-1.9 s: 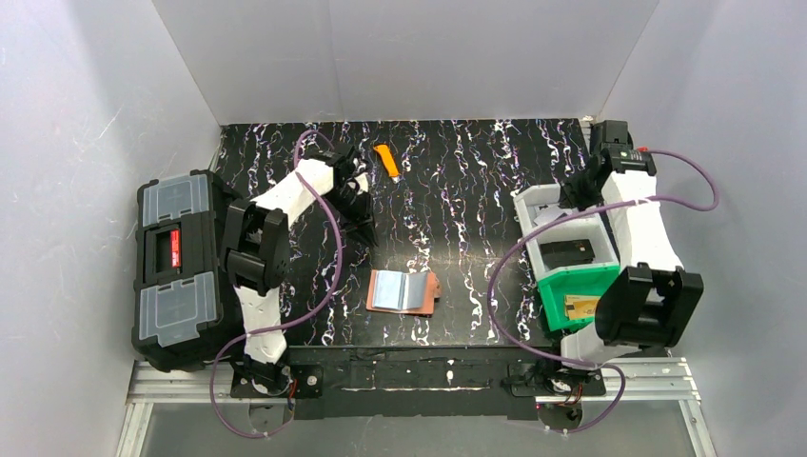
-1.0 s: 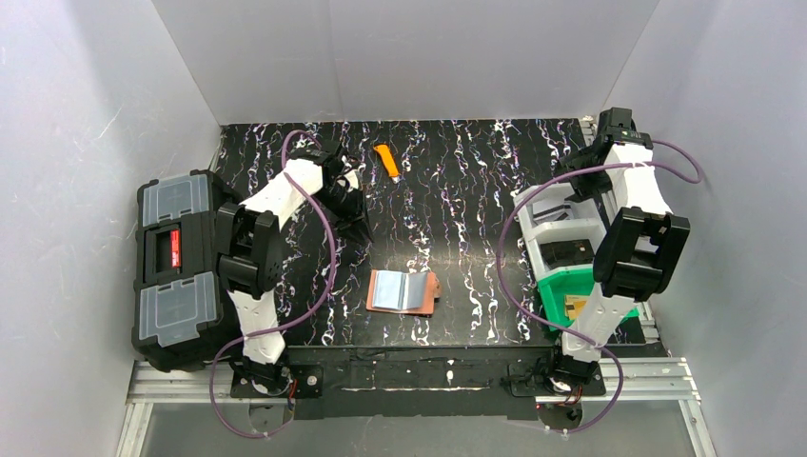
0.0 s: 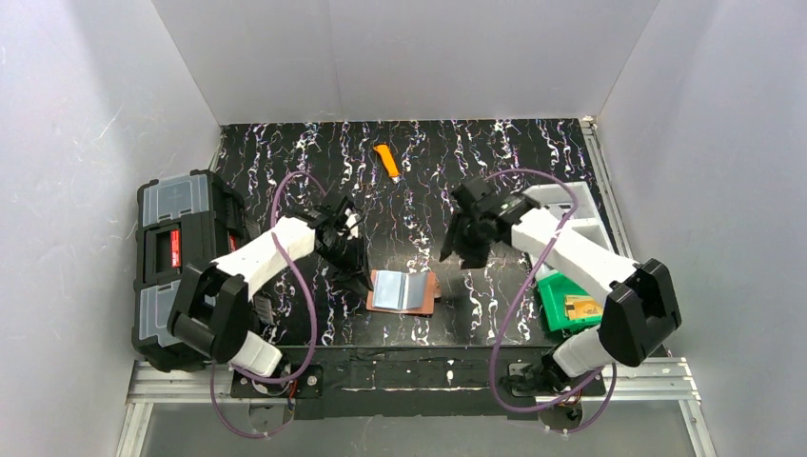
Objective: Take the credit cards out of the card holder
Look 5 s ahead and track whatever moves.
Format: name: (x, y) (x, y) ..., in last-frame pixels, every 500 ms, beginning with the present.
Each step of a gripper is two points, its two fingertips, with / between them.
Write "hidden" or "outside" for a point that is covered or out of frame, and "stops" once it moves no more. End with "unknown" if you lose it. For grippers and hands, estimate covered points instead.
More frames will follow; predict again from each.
robot's left gripper: (362, 292)/(371, 289) (362, 283)/(371, 280) (359, 284)/(368, 281) (343, 281)/(352, 277) (347, 283)/(355, 279) (364, 287)/(373, 285) (378, 287)/(386, 285) (388, 288)/(390, 287) (389, 287)/(394, 286) (411, 280)/(422, 277) (416, 286)/(431, 283)
robot's right gripper: (440, 258)/(460, 265) (403, 288)/(425, 288) (400, 279)/(427, 278) (378, 292)/(404, 289) (377, 293)/(398, 290) (394, 295)/(396, 295) (396, 295)/(396, 295) (394, 293)/(401, 294) (400, 281)/(420, 282) (421, 267)/(445, 268) (433, 280)/(458, 282)

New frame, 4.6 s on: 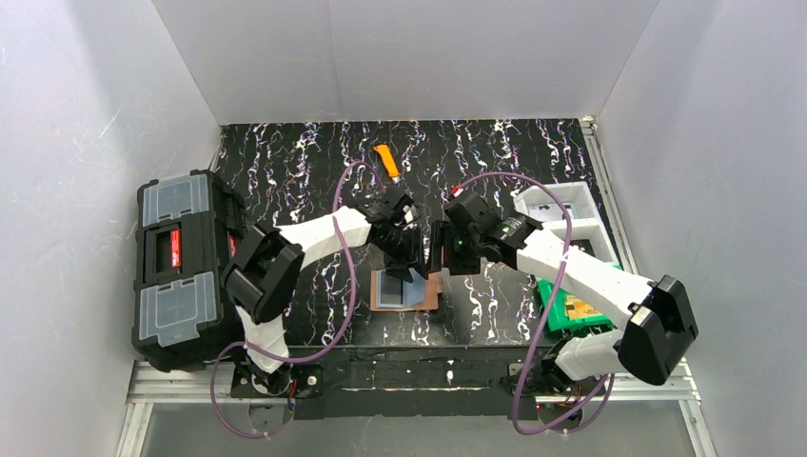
robot's left gripper: (414, 281)/(427, 278) (415, 285)/(430, 282) (390, 266)/(402, 264) (382, 277)/(386, 276) (382, 287)/(383, 286) (381, 287)/(381, 287) (381, 288)/(381, 288) (381, 290)/(381, 290) stops
robot's right gripper: (425, 269)/(449, 271) (432, 280)/(456, 283) (412, 278)/(428, 280) (398, 282)/(406, 284) (400, 288)/(405, 291) (400, 290)/(403, 291) (401, 290)/(402, 290) (411, 290)/(411, 290) stops

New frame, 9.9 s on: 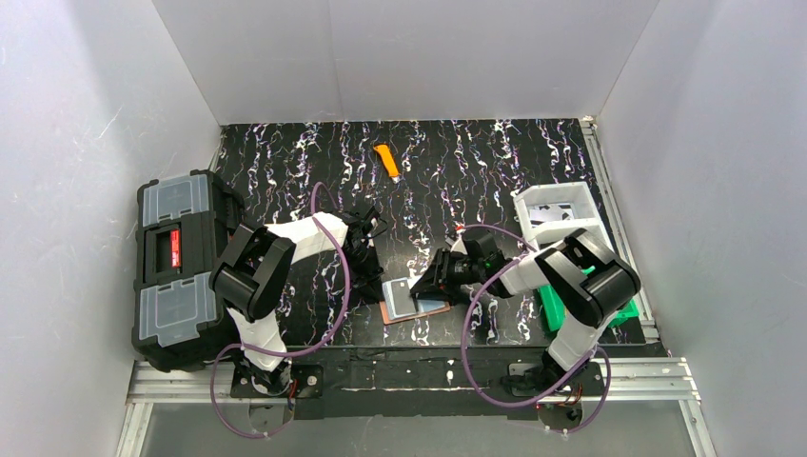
black credit card: (401, 297) (401, 297) (404, 297) (409, 297) (412, 297) (413, 297) (414, 297) (418, 296) (442, 286) (487, 273) (535, 260)
robot's left gripper: (382, 300)/(382, 300) (382, 300)/(382, 300) (382, 300)/(382, 300) (381, 299)/(381, 299) (377, 286)/(380, 286) (397, 288)/(397, 288) (398, 289)/(398, 289) (398, 290)/(398, 290) (393, 287)/(398, 287) (397, 275)/(418, 276) (400, 273)/(421, 274)
robot's right gripper: (411, 290)/(418, 296) (411, 294)/(413, 295) (416, 293)/(416, 293) (422, 291)/(422, 291) (422, 292)/(422, 292) (421, 292)/(421, 293) (414, 292)/(418, 295) (426, 292)/(426, 292) (456, 272)/(456, 272) (531, 250)/(531, 250) (575, 242)/(575, 242)

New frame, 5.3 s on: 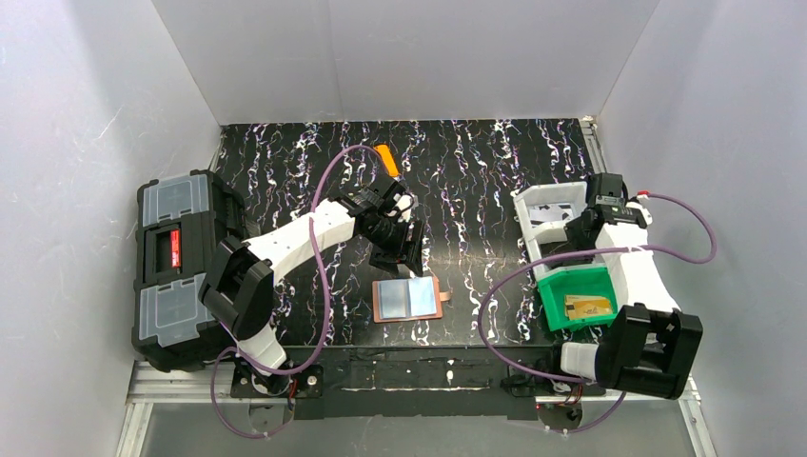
robot's left gripper: (400, 274)/(421, 275) (394, 277)/(415, 278) (379, 290)/(391, 290) (360, 283)/(362, 283) (359, 286)/(360, 285) (361, 287)/(362, 286) (362, 288)/(363, 288) (376, 300)/(377, 300) stops
robot's right gripper: (573, 239)/(575, 242) (550, 215)/(567, 239) (452, 259)/(469, 268) (386, 283)/(411, 282) (388, 300)/(414, 295) (387, 302)/(411, 298) (394, 302)/(401, 302) stops

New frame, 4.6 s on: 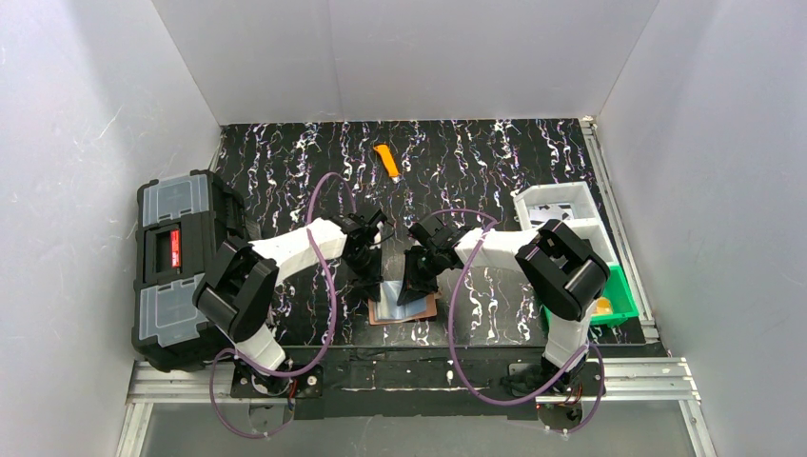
robot's left gripper: (378, 300)/(380, 300) (379, 298)/(380, 298) (390, 298)/(390, 298) (397, 298)/(398, 298) (416, 300)/(417, 300) (394, 275)/(397, 275) (383, 283)/(387, 282) (351, 277)/(358, 274) (356, 285)/(362, 283) (374, 298)/(377, 297) (380, 299)/(380, 299)
robot's right gripper: (398, 303)/(399, 303) (398, 303)/(398, 303) (393, 301)/(401, 302) (410, 285)/(431, 288) (427, 286)/(449, 290) (403, 286)/(424, 287) (399, 286)/(423, 286) (380, 300)/(404, 296) (387, 306)/(396, 305) stops

